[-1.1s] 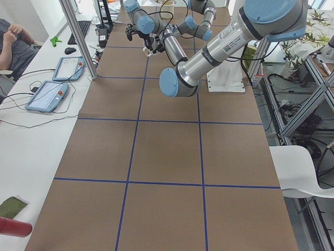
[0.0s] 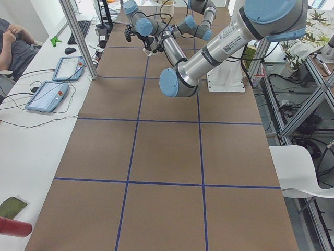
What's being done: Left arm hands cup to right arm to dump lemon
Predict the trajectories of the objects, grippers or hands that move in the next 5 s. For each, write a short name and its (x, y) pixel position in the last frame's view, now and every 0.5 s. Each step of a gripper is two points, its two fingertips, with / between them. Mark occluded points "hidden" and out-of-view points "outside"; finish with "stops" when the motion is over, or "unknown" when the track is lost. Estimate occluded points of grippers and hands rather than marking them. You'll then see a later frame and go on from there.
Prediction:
white mug: (149, 50) (149, 50) (149, 50) (148, 49) (142, 46) (136, 43) (134, 64) (132, 94) (133, 121) (143, 136) (150, 138)
robot's left gripper: (151, 51)/(150, 49) (151, 49)/(151, 49) (151, 49)/(151, 49) (150, 49)/(150, 49) (145, 46)/(145, 46) (136, 42)/(135, 41) (128, 65)/(128, 65) (126, 90)/(125, 90) (133, 121)/(133, 120) (144, 137)/(143, 136) (152, 138)/(152, 138)
robot's right gripper: (153, 52)/(150, 45) (153, 52)/(150, 45) (153, 52)/(150, 44) (153, 52)/(151, 45) (154, 53)/(151, 45) (153, 52)/(150, 44) (142, 45)/(140, 37) (139, 29)/(136, 22) (144, 15)/(141, 9) (149, 12)/(146, 6) (151, 11)/(147, 6)

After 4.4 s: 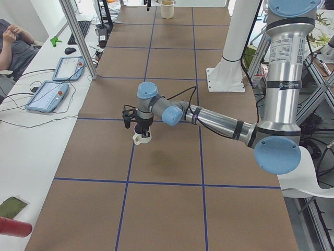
white mug: (142, 136) (149, 138) (157, 140) (157, 140) (158, 140) (158, 140) (158, 140) (158, 140) hidden hidden hidden
robot's left gripper: (143, 136)/(142, 135) (151, 138)/(151, 138) (157, 141)/(157, 140) (161, 145)/(160, 136) (151, 148)/(153, 133) (146, 152)/(148, 136) (144, 159)/(149, 144) (144, 165)/(149, 150) (147, 169)/(151, 152) (146, 178)/(152, 161) (146, 179)/(151, 161)
robot's right gripper: (148, 12)/(145, 6) (150, 11)/(147, 6) (151, 11)/(148, 6) (152, 10)/(149, 5) (158, 7)/(155, 2) (169, 6)/(167, 1) (173, 7)/(171, 2) (172, 6)/(171, 2) stops

